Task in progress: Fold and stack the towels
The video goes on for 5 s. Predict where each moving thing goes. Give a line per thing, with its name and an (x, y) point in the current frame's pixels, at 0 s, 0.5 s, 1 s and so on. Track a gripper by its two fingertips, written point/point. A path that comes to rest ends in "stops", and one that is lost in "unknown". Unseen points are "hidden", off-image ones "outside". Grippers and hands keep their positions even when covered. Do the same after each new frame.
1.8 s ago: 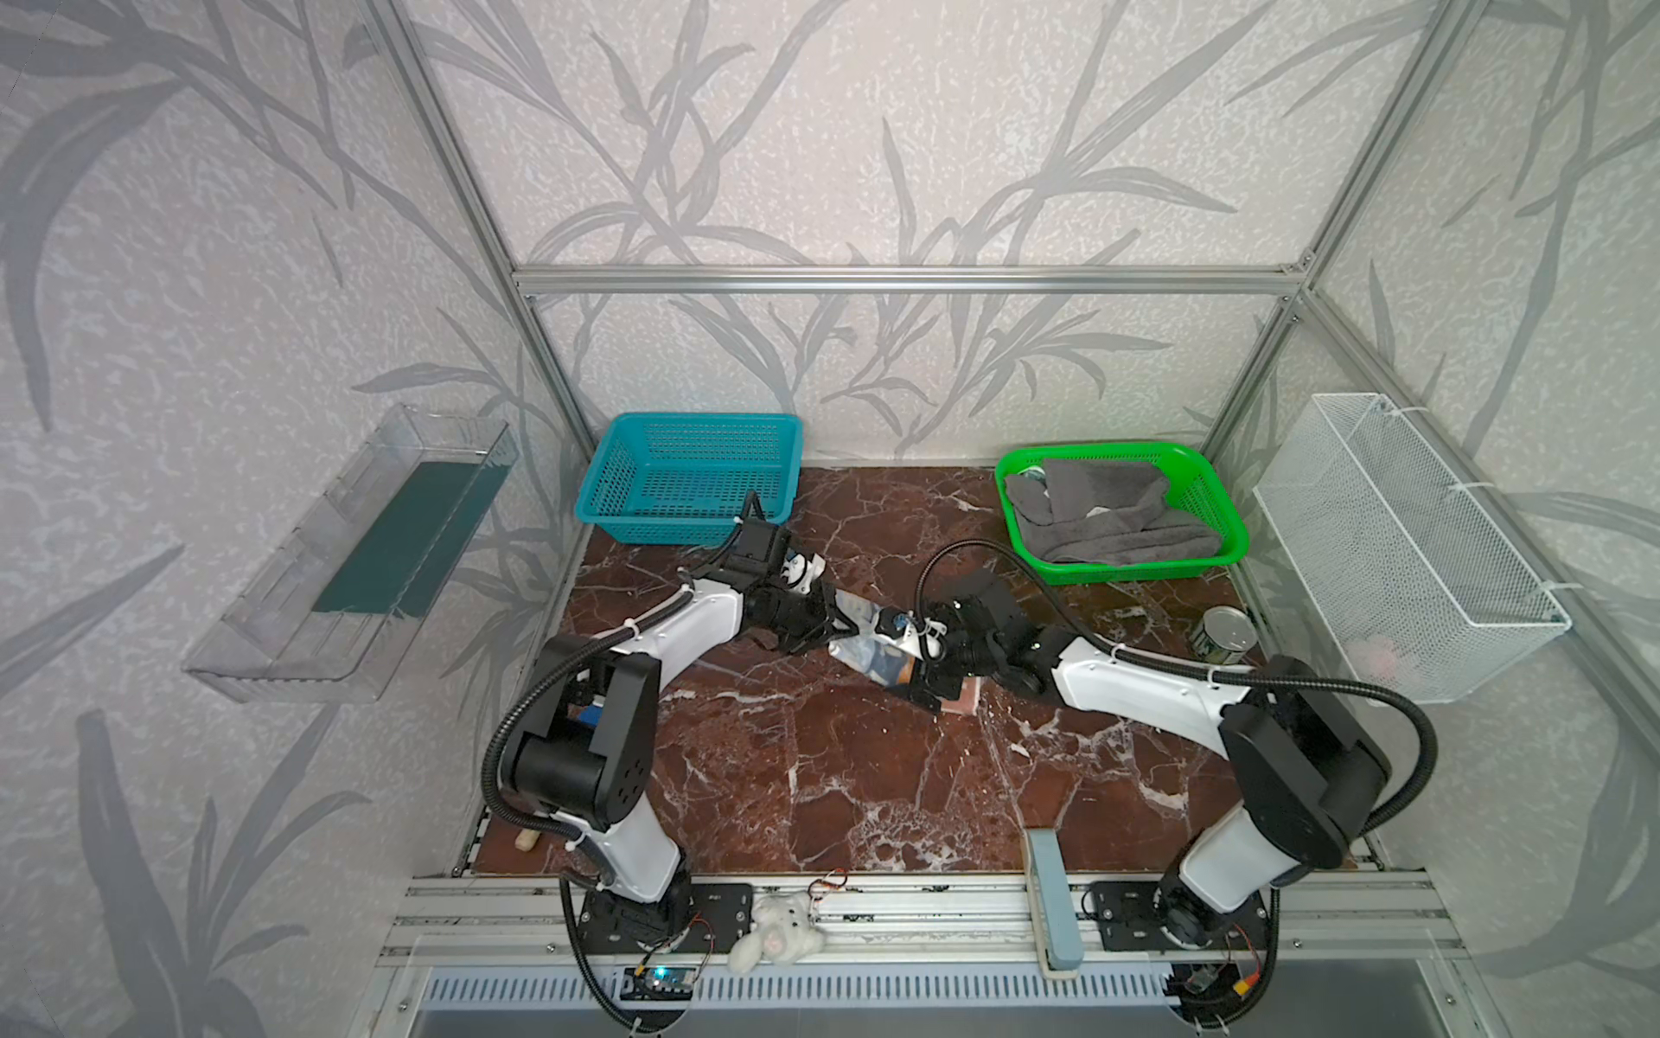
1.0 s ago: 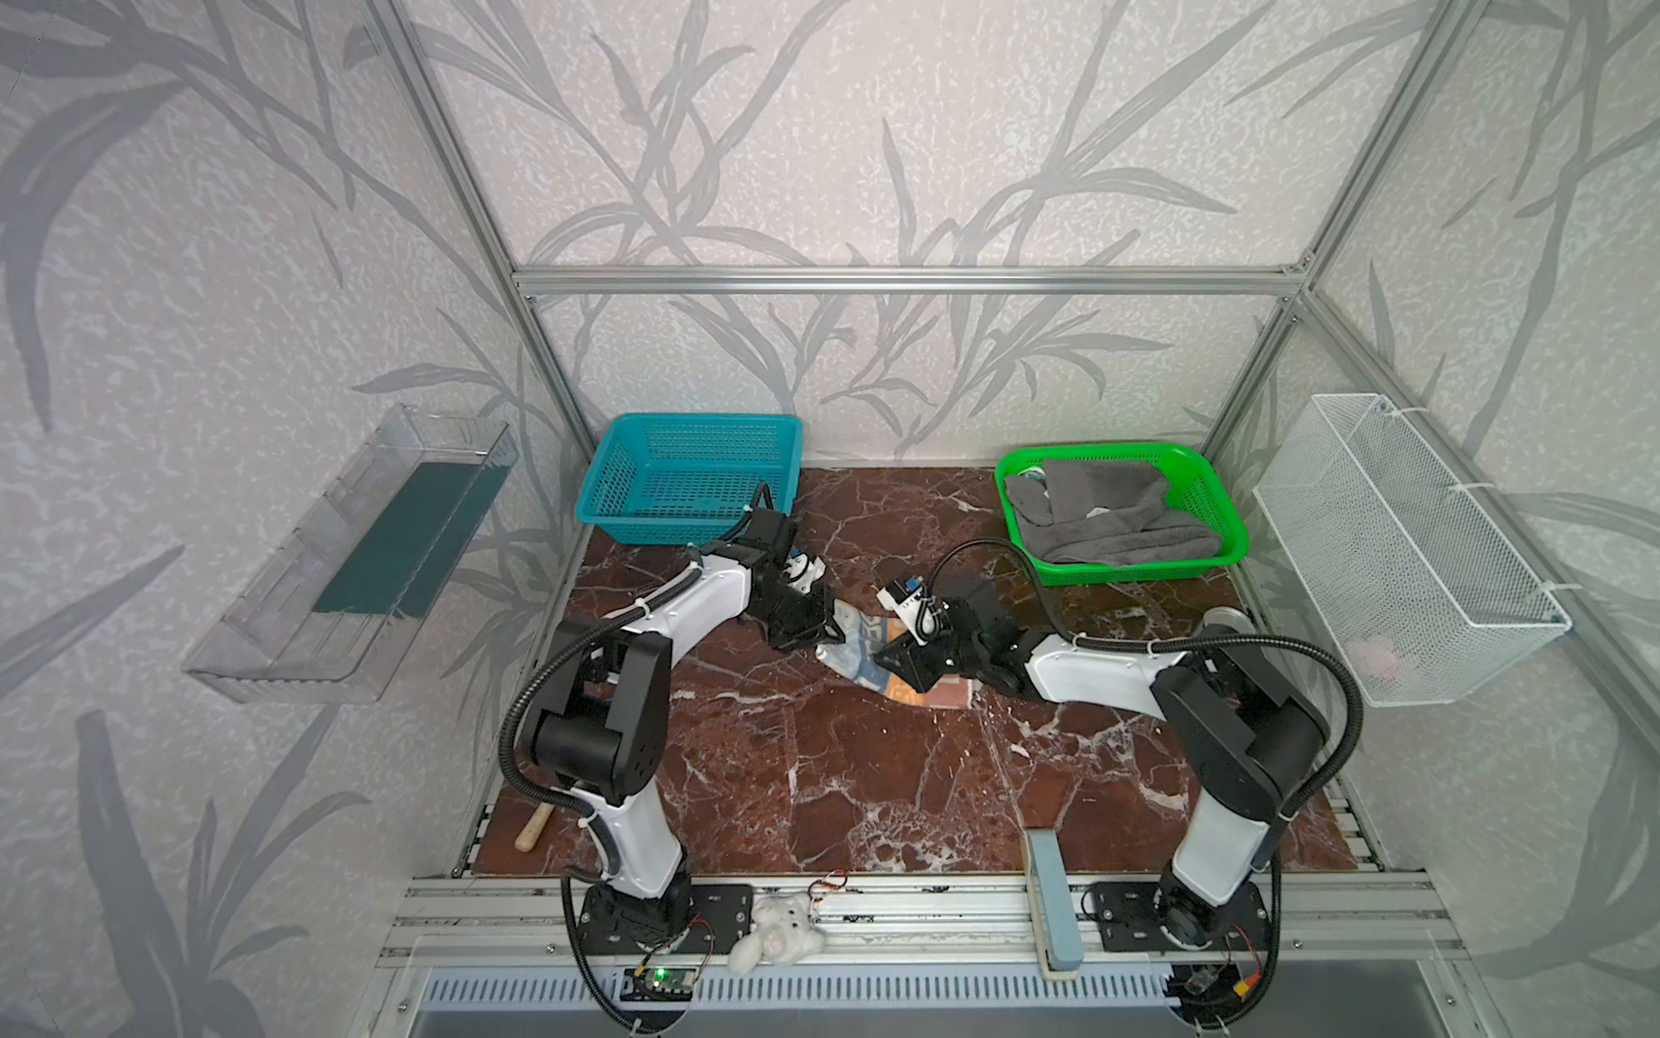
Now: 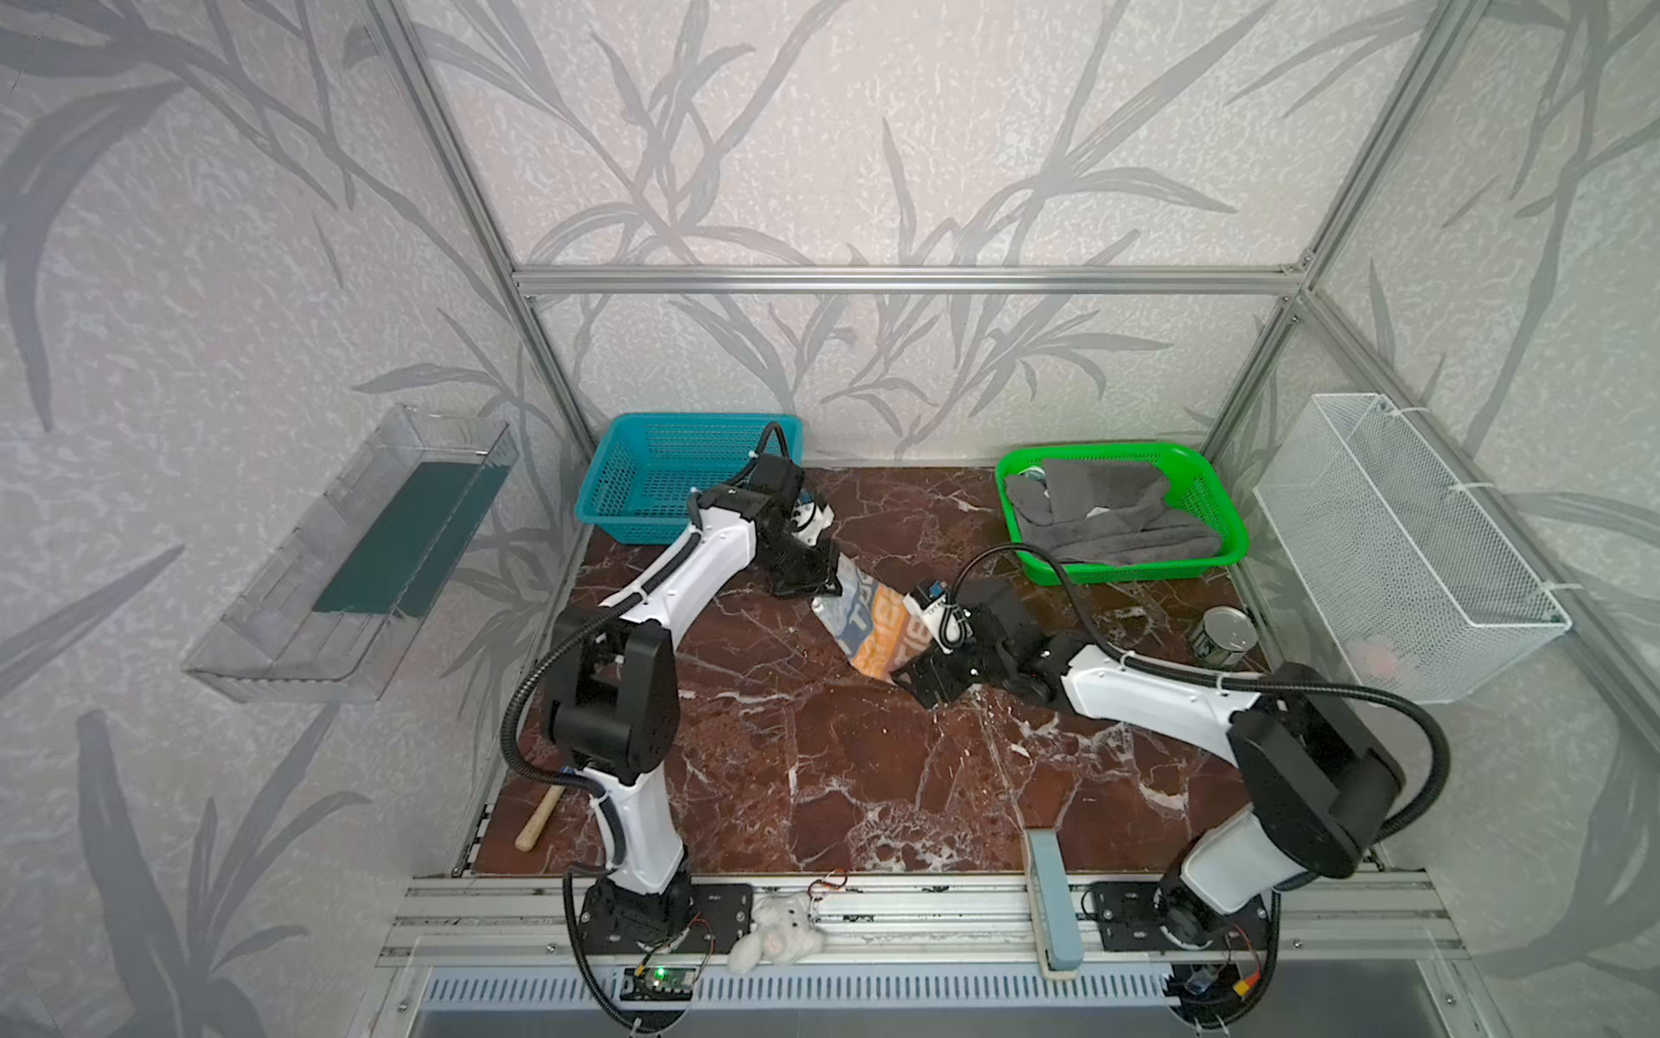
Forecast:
orange and blue lettered towel: (874, 625) (859, 529) (799, 493) (783, 483) (754, 485) (725, 487) (700, 493) stops
robot's left gripper: (838, 592)/(840, 592) (836, 496)/(838, 496) (775, 462)/(777, 463) (736, 446)/(738, 447) (706, 454)/(708, 454) (687, 461)/(689, 462) (666, 482)/(669, 483) (628, 459)/(673, 480) (630, 432)/(688, 445) (696, 399)/(767, 413) (739, 518)/(804, 535)
robot's right gripper: (893, 677)/(931, 646) (902, 659)/(946, 619) (901, 665)/(944, 622) (899, 659)/(941, 615) (892, 644)/(935, 599) (885, 639)/(928, 596) (881, 635)/(924, 592) (876, 637)/(918, 595) (880, 608)/(928, 570) (974, 533)/(1034, 504) (1047, 505)/(1099, 487)

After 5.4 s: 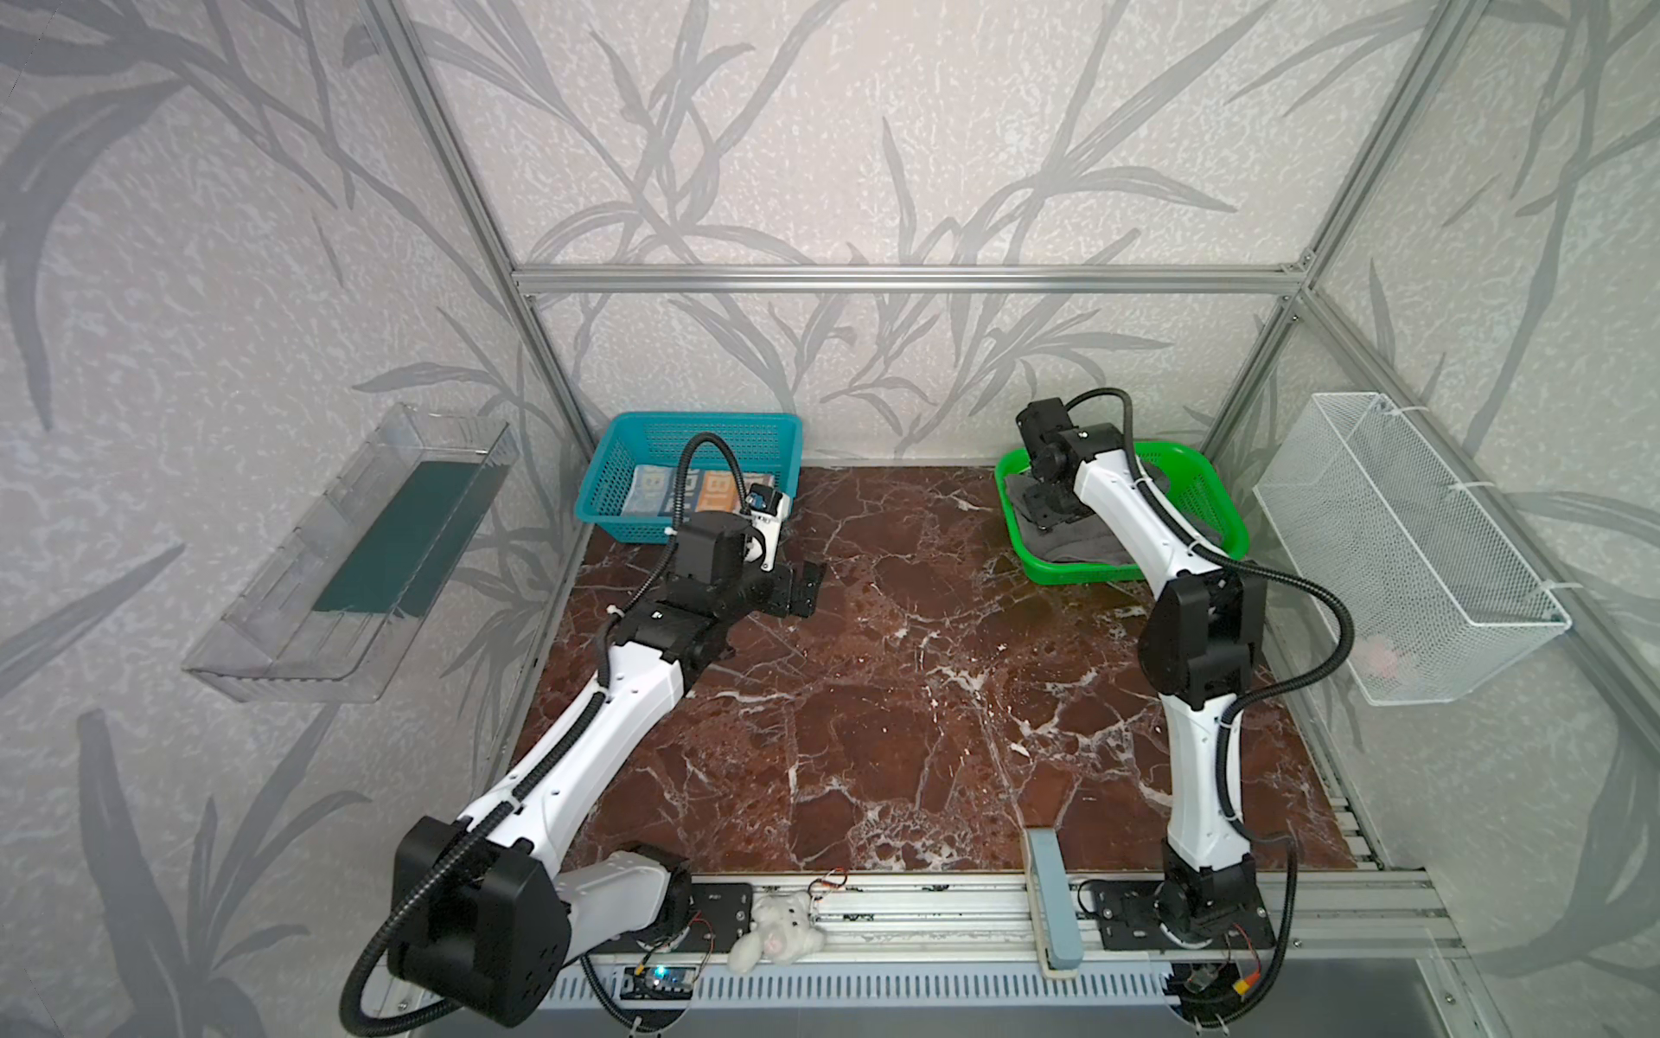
gray towel with crest: (1108, 514) (1108, 514) (1108, 514) (1102, 513) (1093, 518) (1088, 529) (1090, 528) (1092, 527) (1083, 525) (1038, 525) (1002, 563)
robot's left gripper: (762, 551)/(824, 568) (765, 558)/(827, 574) (772, 555)/(833, 572) (781, 544)/(841, 561) (837, 516)/(891, 549) (962, 547)/(1000, 601) (995, 531)/(1033, 577) (1004, 547)/(1005, 548) (968, 490)/(969, 491) (916, 444)/(917, 445) (903, 519)/(904, 520)
robot's right gripper: (1052, 520)/(1093, 503) (1056, 552)/(1090, 536) (1075, 544)/(1078, 542) (1090, 478)/(1093, 477) (1069, 464)/(1072, 463) (1045, 491)/(1048, 490) (1044, 484)/(1046, 484) (1046, 486)/(1048, 486) (1053, 479)/(1055, 479) (986, 460)/(988, 458) (970, 533)/(986, 525)

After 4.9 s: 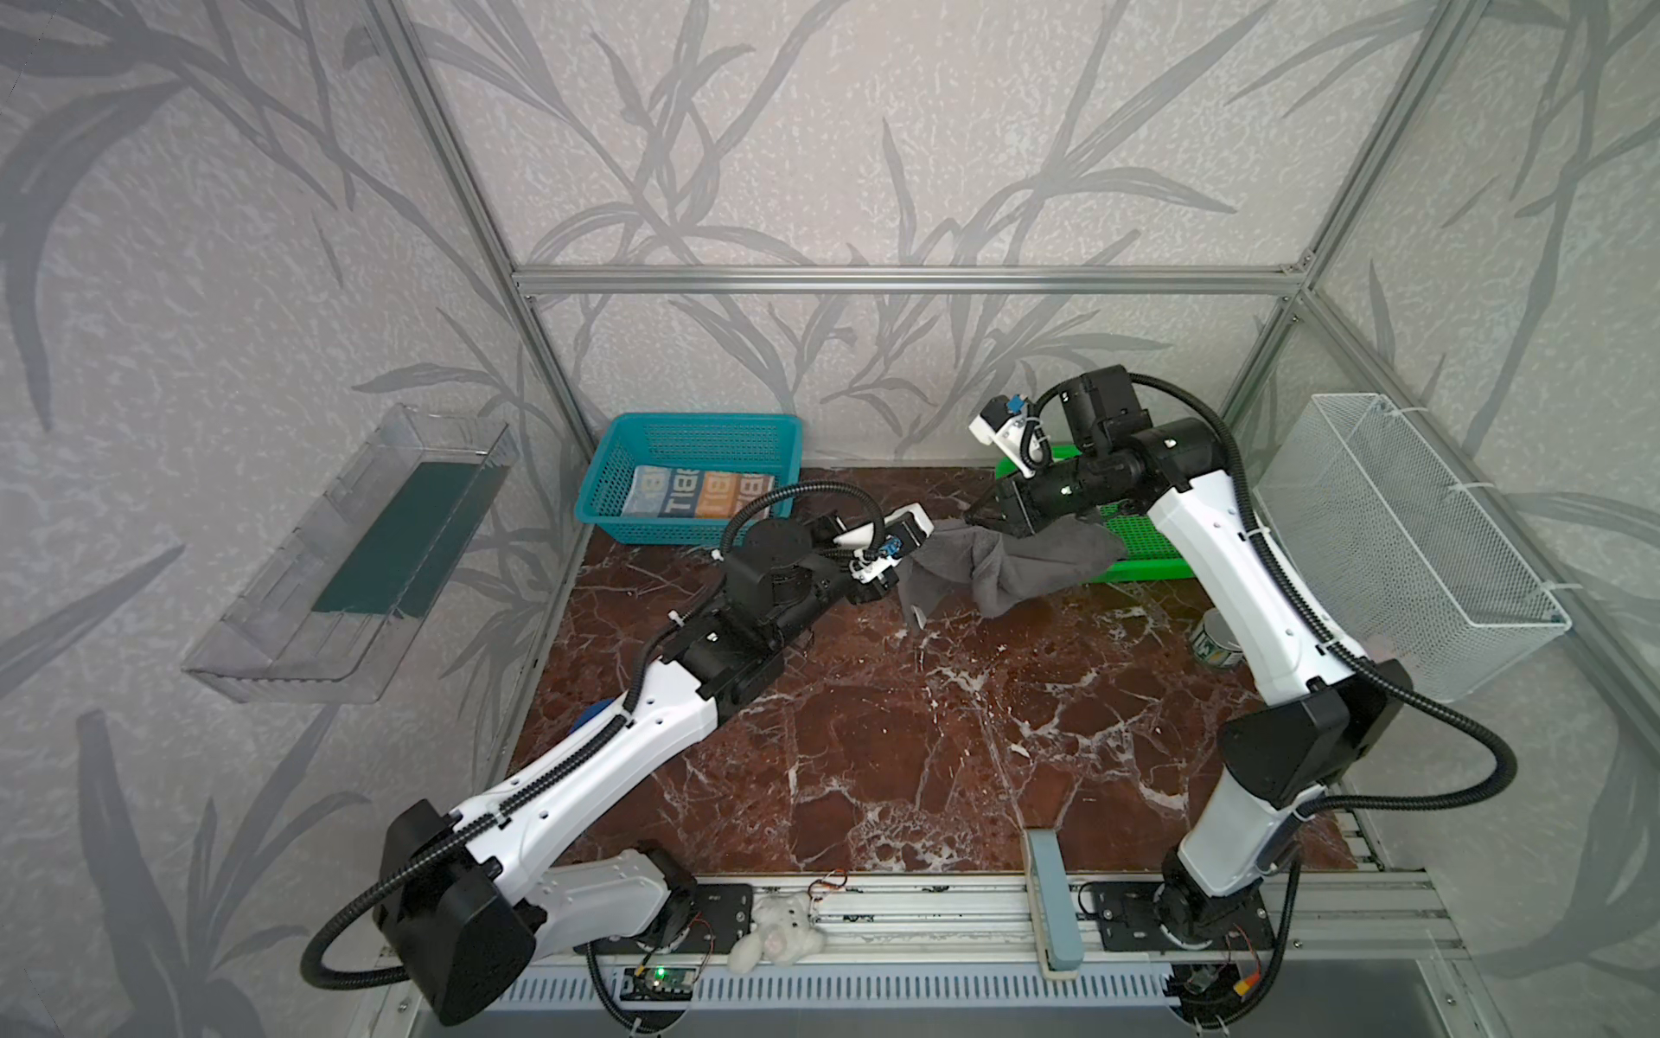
gray towel with crest: (1001, 561) (1004, 573) (1014, 568) (1014, 567) (1014, 566) (1007, 569) (1006, 556) (1019, 545) (1027, 537) stops
robot's left gripper: (900, 509)/(900, 510) (921, 539)/(921, 540) (927, 542)/(928, 543) (926, 545)/(926, 546) (919, 538)/(920, 539) (913, 533)/(926, 551) (884, 544)/(934, 594) (910, 581)/(958, 624) (926, 606)/(969, 651) (946, 614)/(953, 621) (905, 565)/(905, 566)
robot's right gripper: (968, 517)/(974, 513) (972, 593)/(1007, 539) (913, 613)/(941, 561) (930, 573)/(937, 562) (921, 566)/(931, 553) (942, 543)/(944, 541) (990, 487)/(992, 485) (1010, 470)/(1013, 468) (1030, 456)/(1032, 454) (1039, 454)/(1041, 452) (1055, 457)/(1057, 456)

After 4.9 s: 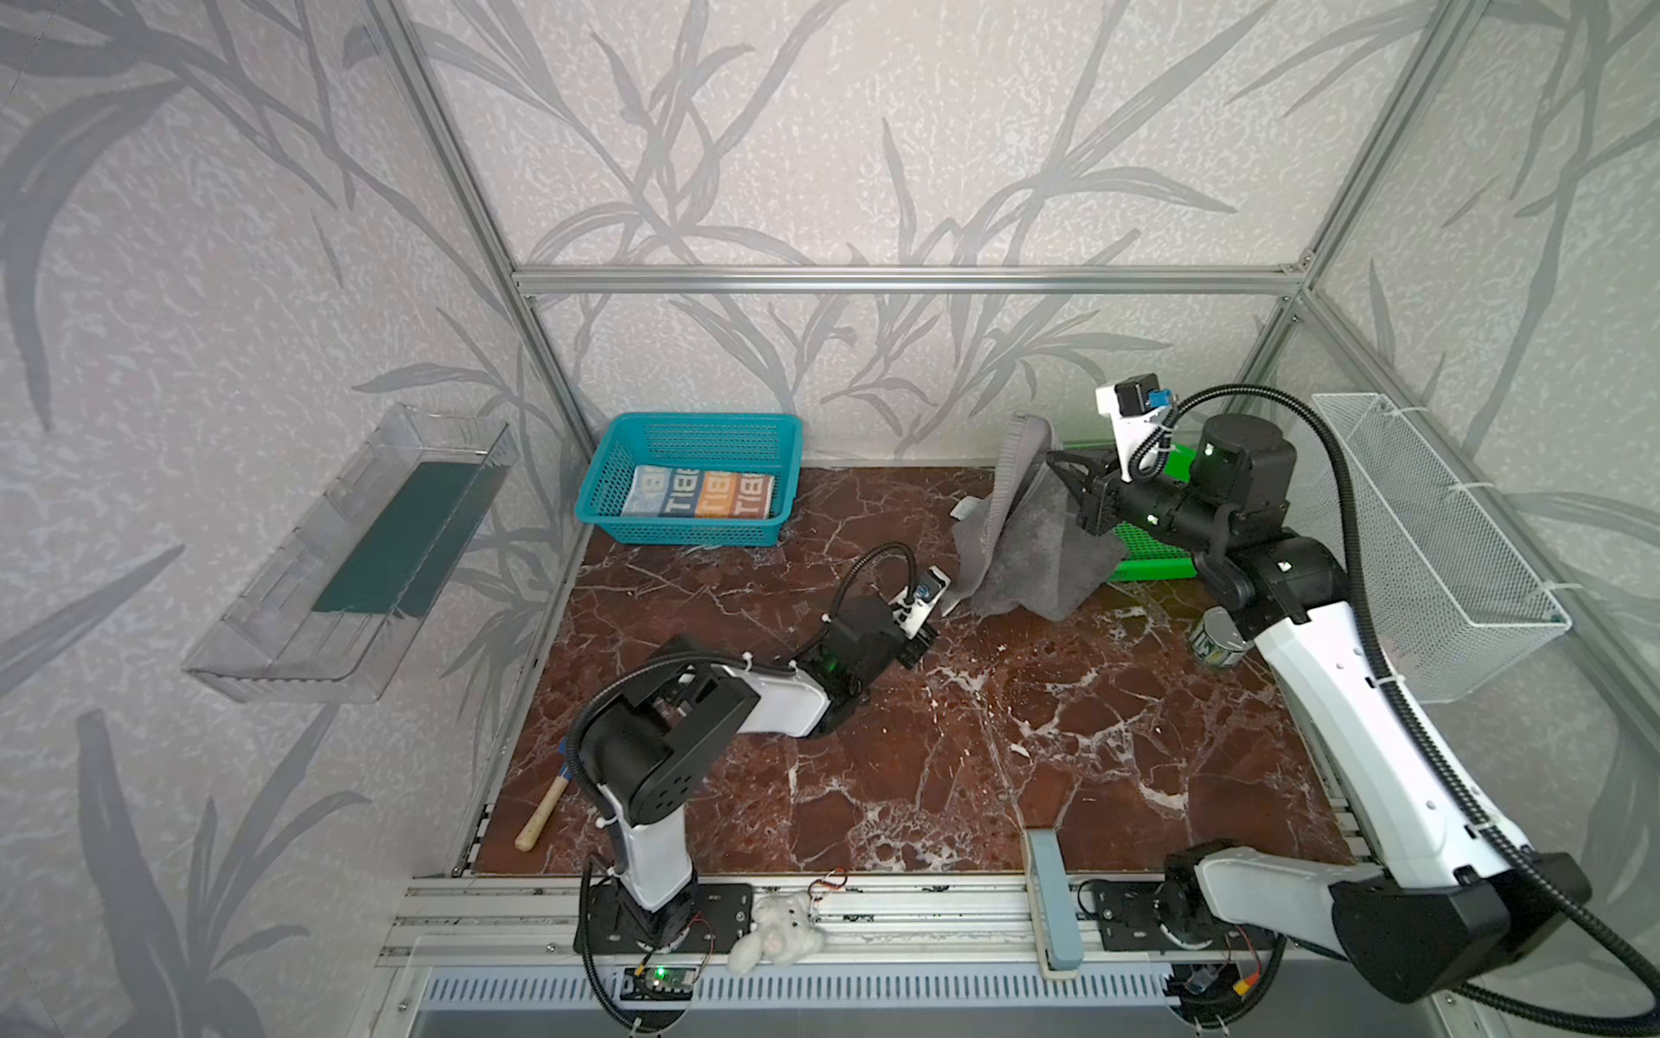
gray towel with crest: (1032, 535) (991, 496) (956, 483) (937, 471) (895, 459) (873, 556) (856, 635) (861, 636) (875, 628) (884, 624) (874, 636)
green plastic basket: (1120, 511) (1112, 513) (1093, 521) (1087, 524) (1087, 524) (1087, 524) (1087, 524) (1089, 524) (1107, 517) (1120, 511) (1120, 511)
robot's left gripper: (927, 594)/(928, 595) (840, 415)/(841, 416) (799, 327)/(800, 328) (809, 293)/(810, 294) (764, 255)/(766, 256) (802, 447)/(803, 448) (802, 519)/(803, 520) (823, 530)/(824, 530) (851, 527)/(852, 527) (854, 517)/(855, 518) (820, 549)/(821, 550)
robot's right gripper: (1050, 456)/(1052, 455) (1054, 438)/(1056, 437) (1046, 387)/(1049, 385) (1049, 377)/(1051, 375) (1035, 392)/(1037, 390) (968, 509)/(969, 508) (939, 552)/(941, 551) (962, 545)/(964, 545) (1005, 536)/(1008, 536) (1001, 537)/(1003, 536) (979, 606)/(994, 596)

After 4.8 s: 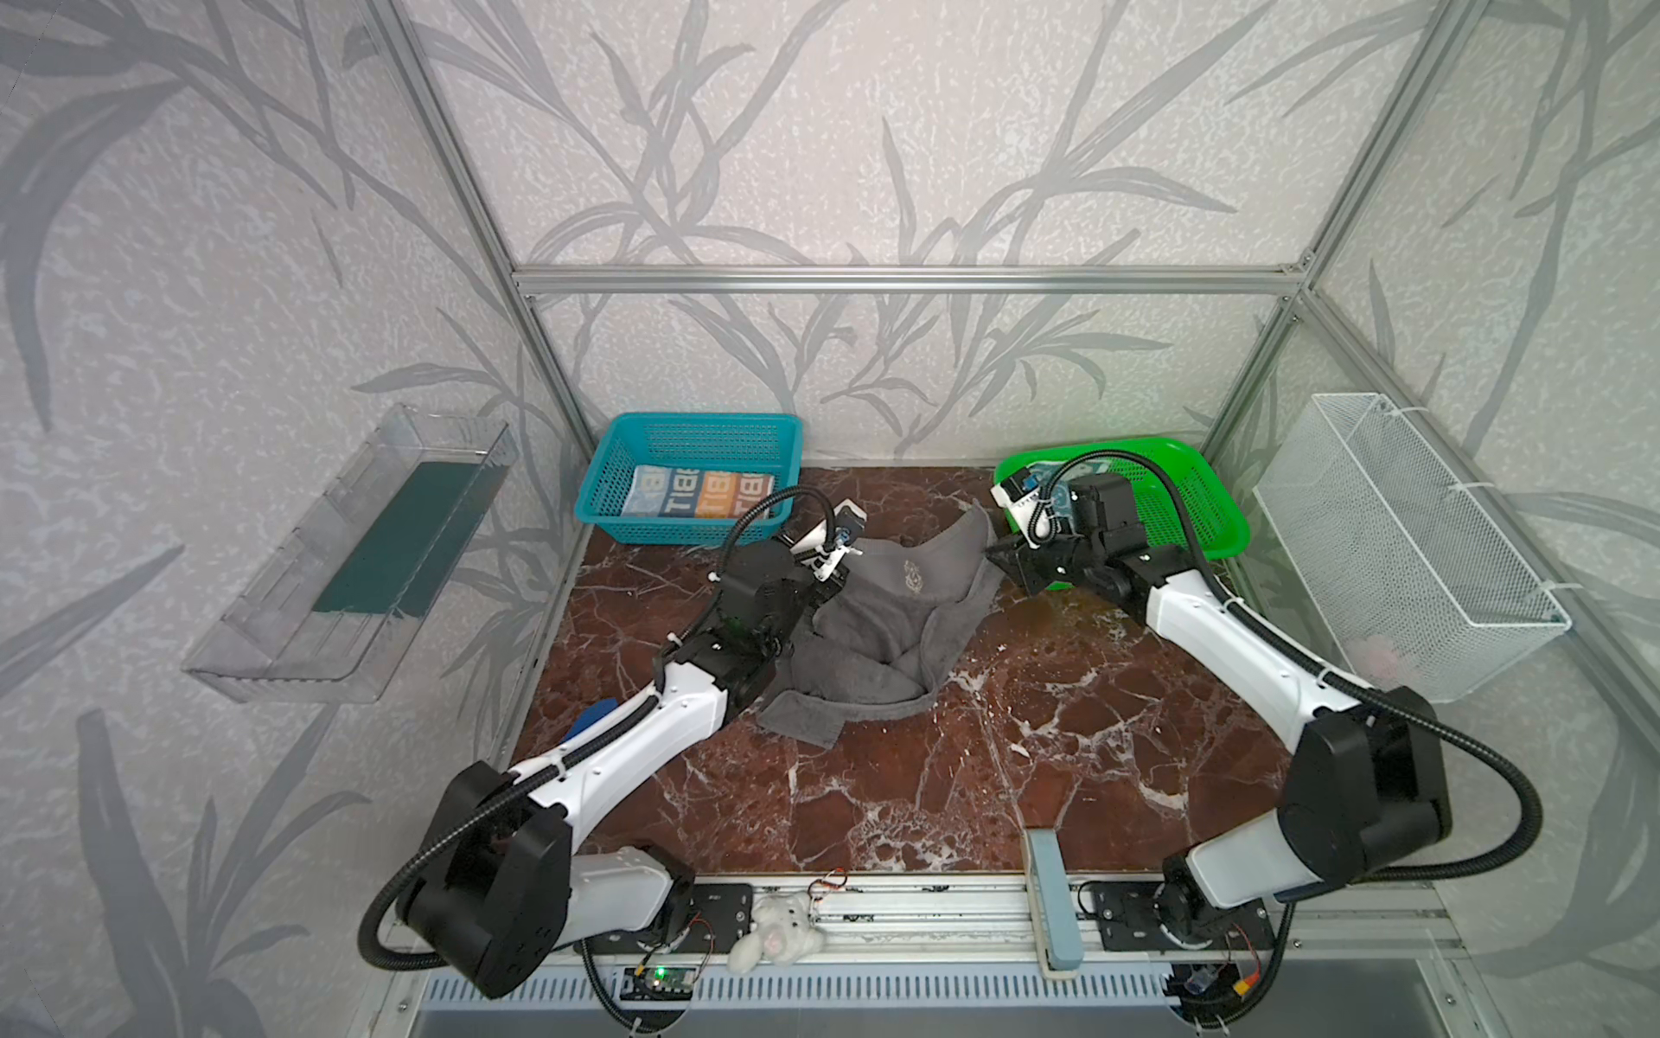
gray towel with crest: (882, 625) (861, 654) (861, 654) (861, 654) (861, 654) (863, 654) (872, 637) (886, 609) (909, 559) (931, 510) (922, 505)
robot's left gripper: (828, 522)/(829, 523) (812, 589)/(813, 590) (811, 590)/(812, 591) (811, 588)/(811, 589) (810, 587)/(811, 588) (810, 585)/(810, 586) (811, 585)/(811, 586) (816, 469)/(818, 470) (796, 294)/(797, 295) (751, 258)/(753, 260) (779, 226)/(780, 227)
robot's right gripper: (987, 555)/(996, 548) (969, 669)/(1001, 648) (943, 653)/(987, 626) (925, 676)/(976, 652) (939, 676)/(980, 656) (973, 668)/(988, 660) (996, 661)/(999, 659) (1034, 506)/(1037, 504) (1109, 339)/(1112, 336) (1181, 309)/(1185, 306) (1146, 265)/(1150, 262)

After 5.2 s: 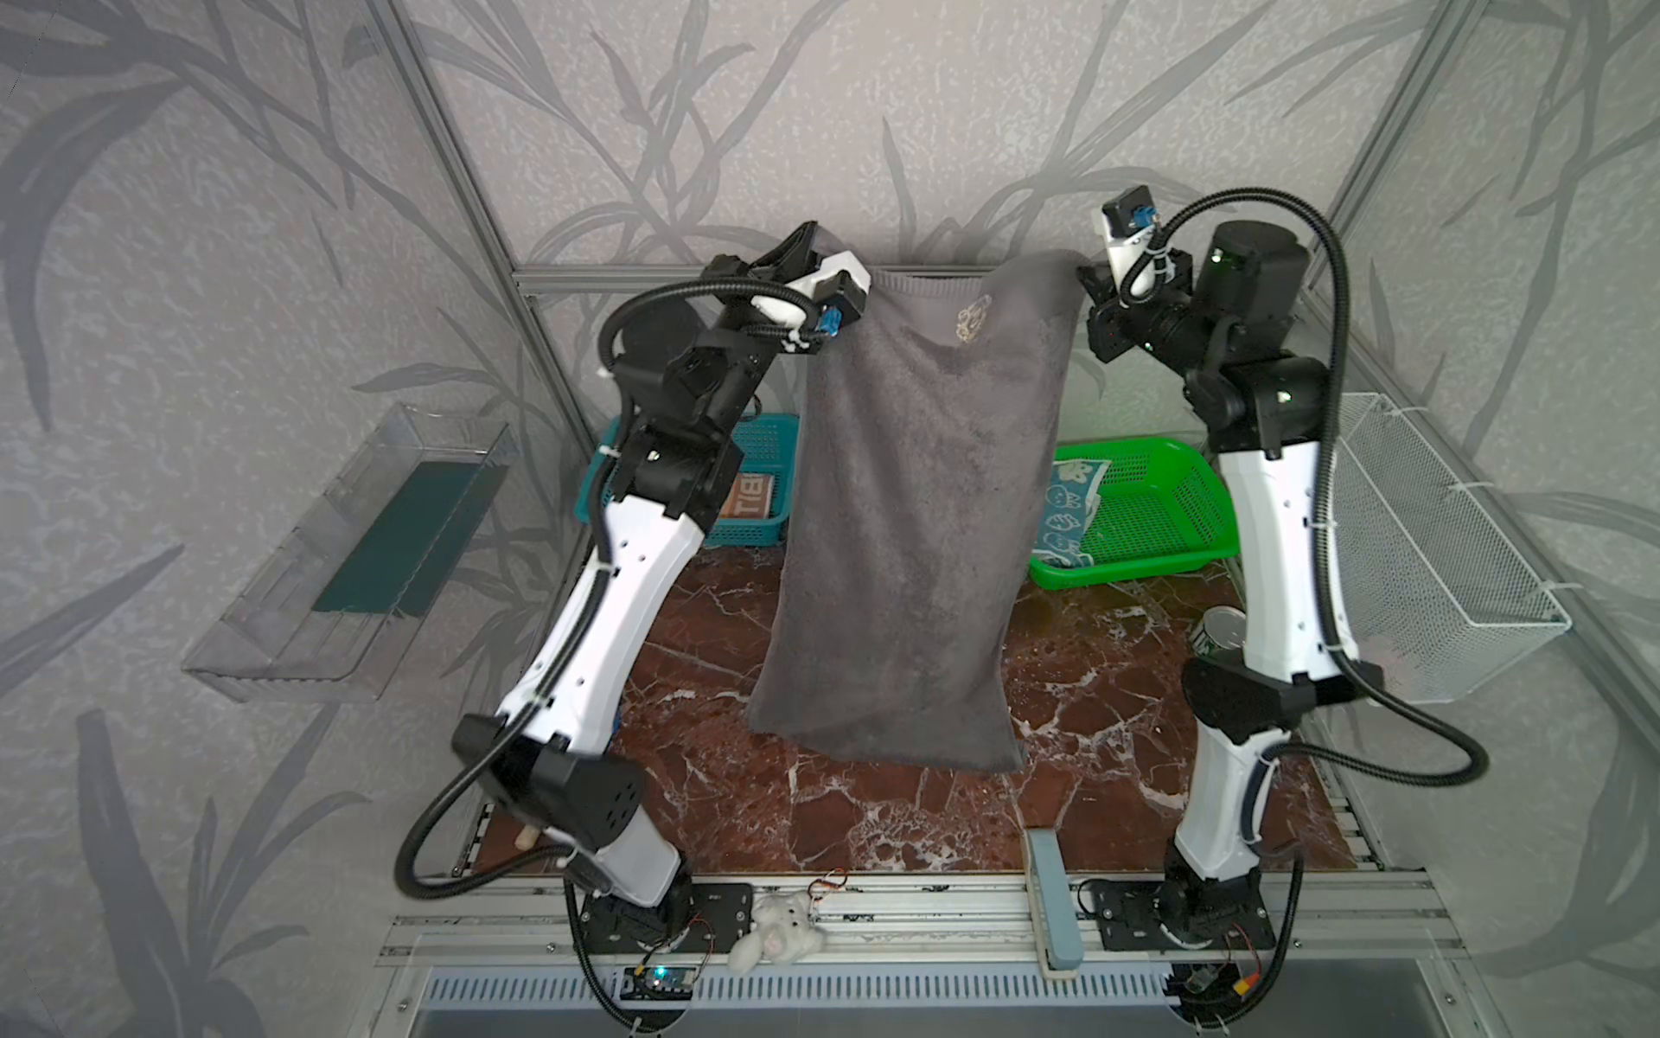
gray towel with crest: (913, 514) (926, 457) (944, 458) (941, 545) (908, 598) (895, 600) (881, 560) (882, 490) (903, 512) (908, 550) (892, 557)
robot's left gripper: (809, 225)/(810, 227) (838, 224)/(839, 225) (855, 277)/(857, 278) (761, 277)/(763, 278) (763, 307)/(764, 308) (784, 398)/(784, 399) (763, 358)/(764, 358) (625, 197)/(628, 198) (597, 187)/(600, 189) (762, 187)/(763, 188) (791, 324)/(792, 325)
robot's right gripper: (1082, 271)/(1086, 269) (1069, 279)/(1072, 278) (1214, 305)/(1218, 302) (1230, 300)/(1234, 297) (1038, 352)/(1041, 350) (1003, 382)/(1006, 381) (1001, 410)/(1003, 409) (1197, 298)/(1200, 294) (1259, 302)/(1263, 297) (1098, 258)/(1101, 256) (1041, 336)/(1044, 335)

